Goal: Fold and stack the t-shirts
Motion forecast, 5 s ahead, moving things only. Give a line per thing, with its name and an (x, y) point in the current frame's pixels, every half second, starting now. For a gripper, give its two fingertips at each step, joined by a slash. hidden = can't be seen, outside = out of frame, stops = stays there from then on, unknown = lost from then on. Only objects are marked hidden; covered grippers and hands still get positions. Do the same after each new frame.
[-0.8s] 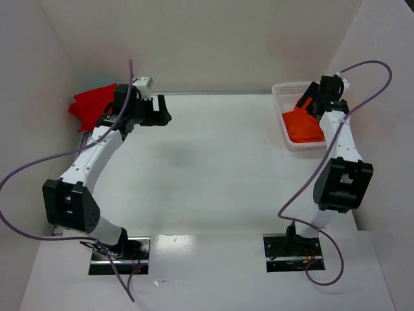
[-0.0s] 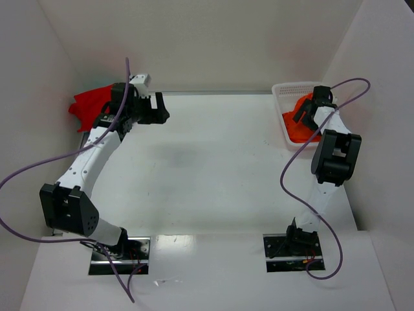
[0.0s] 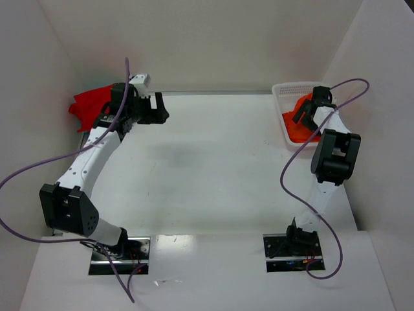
orange t-shirt: (305, 122) (305, 121) (308, 111) (289, 98) (242, 104) (214, 93) (191, 72) (195, 74) (196, 97) (188, 110) (173, 132)
left gripper: (169, 116)/(160, 93) (169, 117)/(160, 94) (175, 118)/(164, 95) (200, 122)/(186, 101) (218, 122)/(213, 112) (193, 93)/(191, 91) (156, 63)/(154, 60) (151, 77)/(150, 74) (158, 110)/(157, 107) (163, 142)/(161, 140) (162, 135)/(161, 132)
right gripper: (293, 121)/(307, 128) (297, 123)/(304, 128) (307, 105)/(309, 109) (291, 70)/(293, 74) (248, 69)/(250, 72) (250, 68)/(251, 71) (257, 58)/(258, 61) (256, 47)/(257, 50) (246, 56)/(247, 59) (210, 57)/(212, 60) (202, 68)/(211, 72)

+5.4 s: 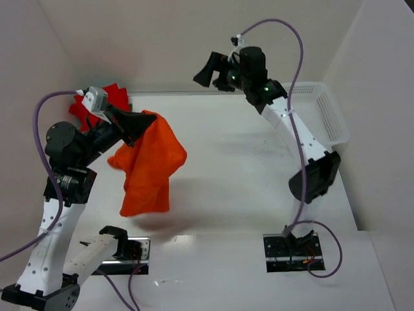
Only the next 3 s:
orange t-shirt: (149, 163) (173, 146) (172, 138) (177, 144) (195, 133) (207, 129) (204, 135)
left gripper: (157, 118)/(156, 115) (165, 114)/(164, 111) (167, 113)/(166, 110) (166, 113)/(166, 110) (166, 116)/(165, 113) (172, 127)/(165, 118) (184, 139)/(165, 118)
right gripper: (193, 80)/(213, 84) (199, 112)/(202, 115) (186, 120)/(188, 122) (183, 110)/(184, 113) (191, 75)/(192, 78) (200, 59)/(202, 62) (204, 68)/(206, 71)

